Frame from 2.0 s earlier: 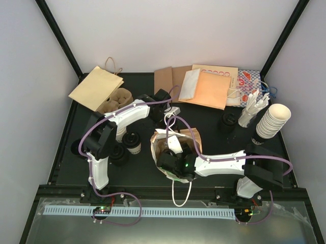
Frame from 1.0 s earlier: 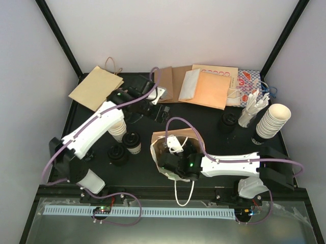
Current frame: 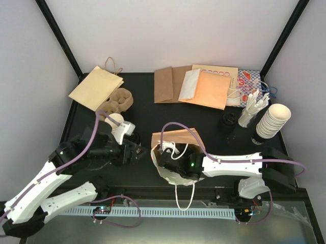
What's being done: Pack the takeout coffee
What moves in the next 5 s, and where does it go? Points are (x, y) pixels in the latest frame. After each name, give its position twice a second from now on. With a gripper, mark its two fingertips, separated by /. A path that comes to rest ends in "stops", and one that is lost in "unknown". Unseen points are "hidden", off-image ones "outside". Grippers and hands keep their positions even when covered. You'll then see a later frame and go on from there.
robot's left gripper: (137, 147)/(149, 152) (147, 158)/(152, 160) (148, 157)/(148, 157) (148, 161)/(148, 161) (148, 162)/(148, 162) (149, 162)/(149, 162) (149, 163)/(149, 163) (148, 163)/(148, 163) (147, 163)/(147, 163) (148, 162)/(148, 162) (150, 163)/(150, 163)
robot's right gripper: (166, 157)/(179, 144) (165, 158)/(177, 145) (166, 162)/(174, 147) (168, 165)/(173, 152) (166, 172)/(171, 156) (169, 166)/(170, 164) (172, 160)/(172, 160) (171, 159)/(171, 158) (172, 155)/(172, 155) (173, 154)/(174, 153) (174, 155)/(174, 155)

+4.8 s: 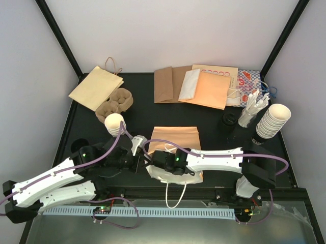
orange paper bag with white handles: (175, 155) (173, 155) (170, 151) (170, 148) (172, 147) (171, 148) (170, 149) stops
robot's right gripper: (174, 157)/(174, 156) (174, 150)/(174, 150) (172, 150)/(172, 150) (176, 146)/(176, 146) (174, 152)/(174, 151) (170, 156)/(171, 155) (168, 157)/(168, 155) (165, 157)/(167, 153) (169, 155)/(176, 142) (176, 158)/(185, 141) (180, 146)/(182, 143)

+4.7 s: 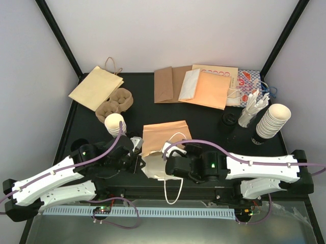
orange paper bag with white handles: (166, 150) (170, 149) (175, 145) (176, 140) (176, 139) (176, 139) (176, 138) (177, 137) stops
brown pulp cup carrier: hidden (170, 142) (176, 138) hidden hidden hidden hidden hidden (177, 131) stops
robot's left gripper: (145, 165)/(145, 165) (146, 159)/(146, 159) (150, 150)/(152, 151) (138, 151)/(155, 155) (135, 149)/(149, 150) (143, 149)/(155, 150) (150, 147)/(150, 147) (151, 144)/(151, 144) (153, 142)/(153, 142) stops
robot's right gripper: (178, 152)/(184, 140) (183, 145)/(184, 144) (186, 145)/(186, 144) (186, 140)/(186, 140) (185, 140)/(185, 139) (184, 139)/(185, 139) (183, 140)/(186, 136) (180, 144)/(188, 134) (176, 147)/(188, 130) (163, 155)/(169, 141) (165, 152)/(165, 152)

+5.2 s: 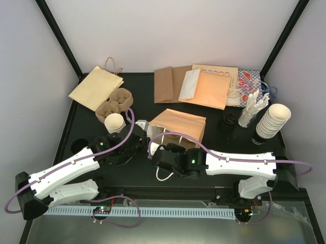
orange paper bag with white handles: (177, 135) (175, 133) (174, 130) (172, 127) (170, 126) (170, 126) (168, 126) stops
robot's left gripper: (151, 143)/(151, 143) (150, 142)/(150, 142) (150, 143)/(150, 143) (150, 144)/(150, 144) (149, 145)/(149, 145) (149, 145)/(149, 145) (150, 146)/(150, 146) (150, 147)/(150, 147) (150, 148)/(150, 148) (151, 150)/(151, 150) (151, 151)/(151, 151)
robot's right gripper: (166, 150)/(166, 150) (174, 149)/(174, 149) (177, 147)/(177, 147) (178, 146)/(178, 146) (181, 142)/(181, 142) (180, 134)/(181, 134) (175, 143)/(175, 142) (176, 136)/(176, 136) (174, 130)/(174, 130) (179, 132)/(179, 132) (181, 129)/(181, 129)

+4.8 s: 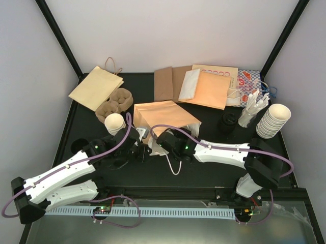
orange paper bag with white handles: (166, 127) (169, 127) (175, 128) (180, 131) (176, 132) (173, 131) (171, 131) (170, 131) (168, 131) (166, 130) (165, 130)
brown pulp cup carrier: hidden hidden hidden (180, 127) hidden hidden hidden hidden hidden (162, 125) (163, 126)
robot's right gripper: (180, 129)/(180, 128) (188, 131)/(188, 131) (202, 131)/(202, 131) (198, 134)/(198, 134) (178, 138)/(178, 138) (174, 134)/(174, 134) (171, 128)/(171, 128) (172, 129)/(172, 129) (169, 134)/(169, 134) (168, 132)/(168, 132) (175, 136)/(175, 136)

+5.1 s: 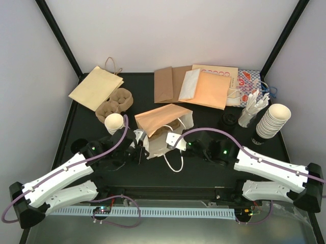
orange paper bag with white handles: (165, 130) (171, 130) (178, 128) (178, 128) (178, 127) (178, 128) (179, 128) (177, 128) (175, 129) (174, 129) (172, 130)
brown pulp cup carrier: (163, 126) hidden hidden (175, 124) (176, 124) (176, 124) (176, 124) hidden hidden hidden hidden
robot's left gripper: (148, 155)/(148, 155) (152, 154)/(152, 154) (156, 146)/(156, 146) (155, 145)/(155, 145) (155, 142)/(155, 142) (154, 142)/(154, 142) (154, 142)/(154, 142) (154, 144)/(154, 144) (152, 147)/(152, 147) stops
robot's right gripper: (177, 136)/(177, 136) (184, 135)/(184, 134) (189, 135)/(190, 132) (191, 130)/(200, 118) (194, 141)/(195, 137) (187, 146)/(187, 146) (184, 141)/(184, 141) (177, 139)/(177, 139) (176, 129)/(176, 129) (173, 125)/(173, 125) (170, 127)/(170, 127)

